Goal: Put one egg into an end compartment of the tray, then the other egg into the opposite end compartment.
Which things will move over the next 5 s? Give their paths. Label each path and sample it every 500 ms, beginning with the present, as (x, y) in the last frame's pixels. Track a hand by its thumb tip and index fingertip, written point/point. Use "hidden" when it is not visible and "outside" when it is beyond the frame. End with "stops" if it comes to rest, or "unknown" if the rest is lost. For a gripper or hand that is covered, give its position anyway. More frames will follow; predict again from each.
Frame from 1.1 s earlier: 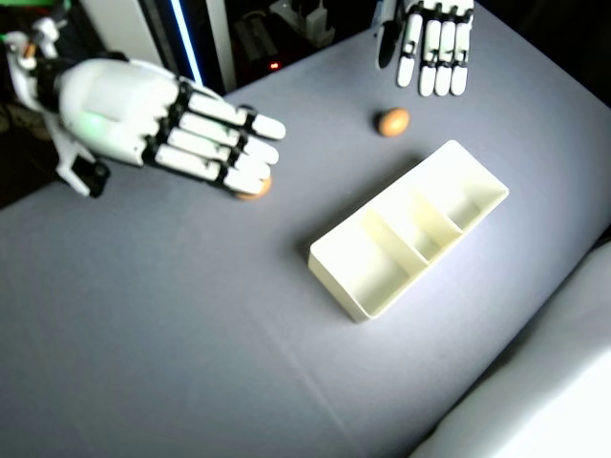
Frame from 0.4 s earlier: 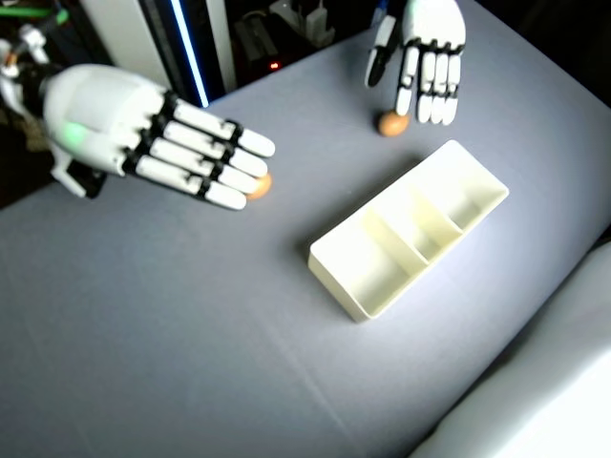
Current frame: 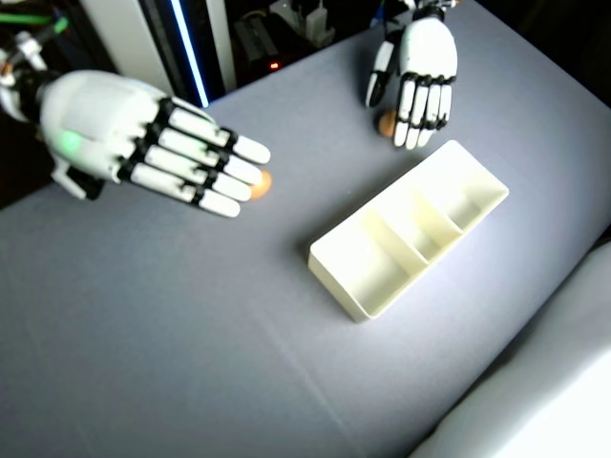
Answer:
brown egg: (392, 123) (397, 101) (461, 120) (448, 190) (456, 198) (448, 207) (449, 215) (449, 217) (452, 216) (455, 215) (457, 215)
brown egg: (253, 183) (253, 183) (253, 183) (253, 183) (253, 183) hidden hidden hidden hidden hidden (363, 248)
left robot hand: (216, 125)/(268, 156) (214, 123)/(265, 157) (212, 132)/(263, 169) (213, 135)/(264, 173) (229, 113)/(289, 141) (232, 142)/(283, 166) (256, 153)/(287, 168) (294, 141)/(329, 156) (327, 136)/(384, 164) (359, 130)/(439, 172) (378, 127)/(472, 177)
right robot hand: (369, 106)/(398, 145) (388, 100)/(391, 126) (448, 120)/(471, 146) (434, 163)/(485, 205) (432, 128)/(498, 155) (428, 93)/(479, 110) (426, 82)/(472, 103) (413, 75)/(458, 99) (411, 74)/(455, 97) (409, 72)/(452, 96) (408, 72)/(450, 95)

